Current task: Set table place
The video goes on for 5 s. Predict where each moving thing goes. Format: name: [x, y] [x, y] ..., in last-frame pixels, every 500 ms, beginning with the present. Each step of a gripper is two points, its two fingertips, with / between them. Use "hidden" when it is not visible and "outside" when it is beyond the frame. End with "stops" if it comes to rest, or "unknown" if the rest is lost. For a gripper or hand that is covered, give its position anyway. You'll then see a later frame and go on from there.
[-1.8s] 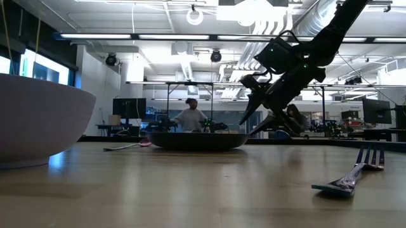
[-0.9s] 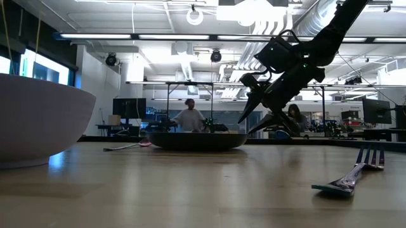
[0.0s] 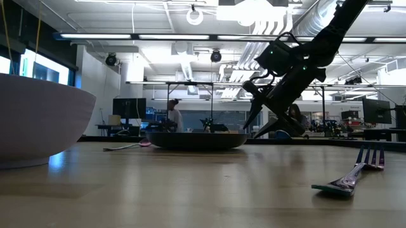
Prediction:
dark shallow plate: [197, 141] [197, 141] [197, 141] [194, 141] [191, 141] [189, 141] [188, 141] [188, 141] [190, 138] [193, 134] [200, 134]
robot's right gripper: [245, 128]/[254, 136] [244, 128]/[254, 136] [244, 128]/[253, 136] [245, 129]/[254, 137] [242, 135]/[252, 143] [236, 134]/[246, 141] [237, 135]/[247, 141] [233, 135]/[243, 142] [235, 137]/[242, 142] [238, 139]/[240, 140] [247, 146]/[248, 146]

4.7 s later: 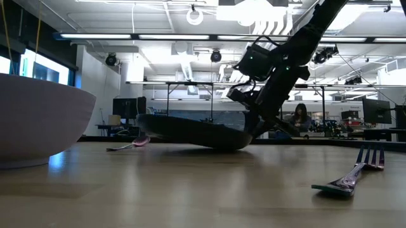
dark shallow plate: [194, 132] [204, 135] [214, 137] [222, 139] [221, 141] [217, 144] stops
robot's left gripper: outside outside outside outside outside outside outside outside [113, 2]/outside [92, 21]/[89, 8] [65, 53]/[60, 45]
robot's right gripper: [244, 143]/[244, 144] [258, 142]/[258, 142] [270, 133]/[270, 133] [273, 134]/[273, 134] [273, 137]/[275, 138] [268, 141]/[270, 142] [262, 139]/[275, 144] [267, 122]/[281, 130] [264, 58]/[272, 68] outside/[264, 6] outside

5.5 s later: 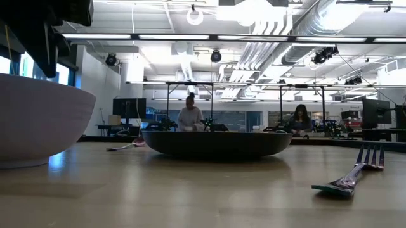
pale pink bowl: [30, 120] [30, 120] [30, 120] [30, 120] [33, 120] [44, 107] [95, 84] [160, 73] [201, 92] [210, 110] [217, 108]
robot's left gripper: [57, 69]/[51, 59] [52, 68]/[46, 57] [43, 93]/[34, 84] [47, 105]/[40, 98] [56, 102]/[56, 102] [59, 101]/[59, 101] [107, 75]/[107, 75] [153, 71]/[153, 71] [189, 83]/[189, 83] [195, 97]/[195, 97] [198, 95]/[198, 95]

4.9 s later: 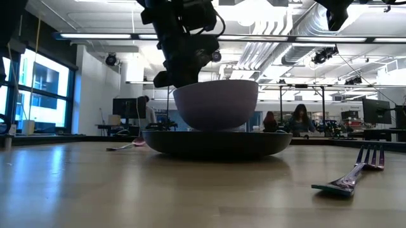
pale pink bowl: [216, 106] [218, 113] [218, 115] [219, 119] [219, 122] stops
robot's left gripper: [198, 95]/[198, 95] [199, 96]/[199, 96] [202, 101]/[202, 101] [198, 108]/[198, 108] [202, 108]/[202, 108] [201, 109]/[202, 108] [201, 109]/[203, 108] [203, 108]/[204, 108] [202, 109]/[203, 108] [199, 110]/[201, 109] [199, 110]/[200, 109]

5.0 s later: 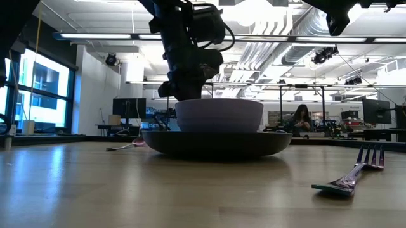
robot's left gripper: [199, 110]/[200, 109] [198, 110]/[199, 109] [204, 102]/[205, 102] [202, 103]/[203, 102] [197, 105]/[198, 104] [196, 105]/[197, 104] [196, 105]/[197, 104] [207, 93]/[208, 92] [196, 97]/[203, 93] [195, 97]/[204, 92] [190, 107]/[199, 103]

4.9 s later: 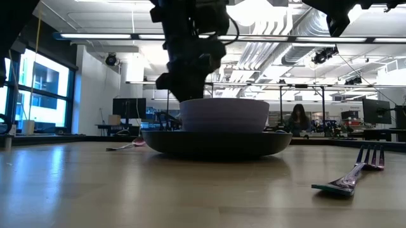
pale pink bowl: [225, 124] [224, 124] [223, 124] [222, 124] [221, 124] [220, 124] [219, 124] stops
robot's left gripper: [192, 106]/[201, 102] [186, 108]/[195, 105] [185, 108]/[193, 105] [183, 108]/[191, 106] [182, 108]/[190, 105] [180, 108]/[188, 106] [179, 109]/[187, 105] stops

